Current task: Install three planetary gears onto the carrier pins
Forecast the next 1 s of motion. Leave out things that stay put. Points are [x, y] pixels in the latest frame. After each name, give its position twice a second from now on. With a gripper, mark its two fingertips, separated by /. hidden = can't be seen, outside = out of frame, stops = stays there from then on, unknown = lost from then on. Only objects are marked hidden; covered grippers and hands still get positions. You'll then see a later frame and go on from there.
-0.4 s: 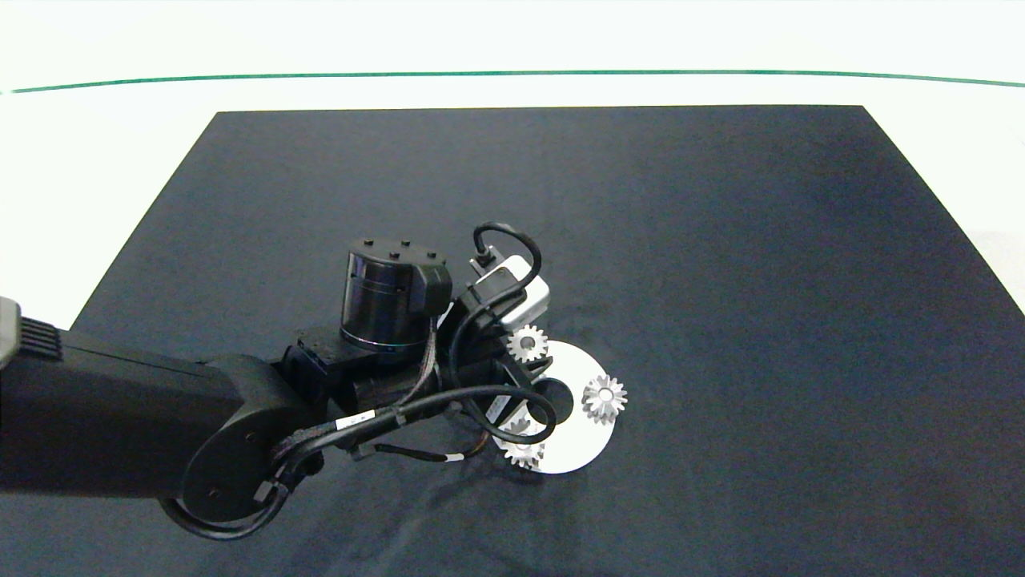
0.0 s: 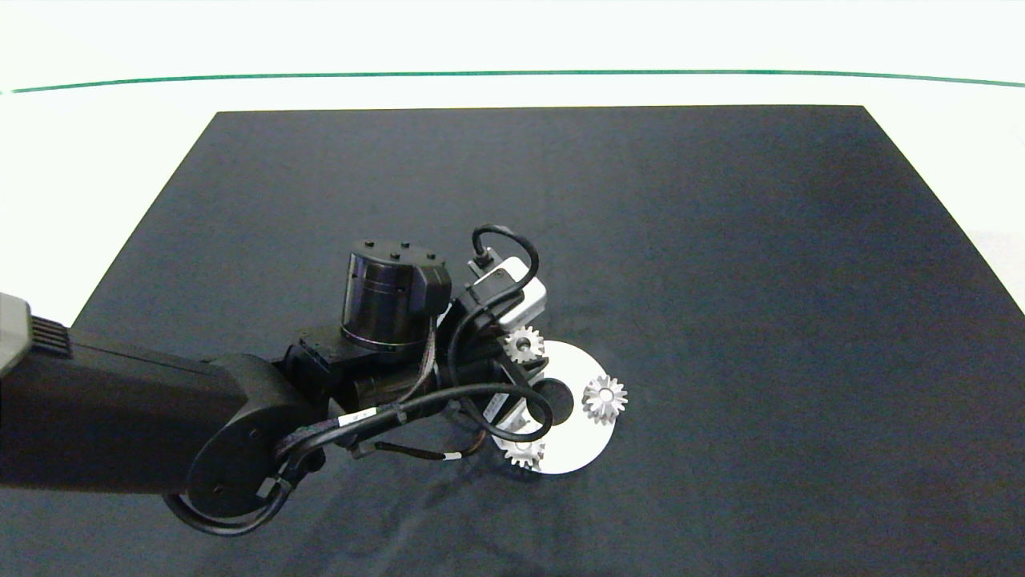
robot's left gripper: [525, 340]/[530, 346] [501, 312]/[557, 380] [499, 310]/[554, 378]

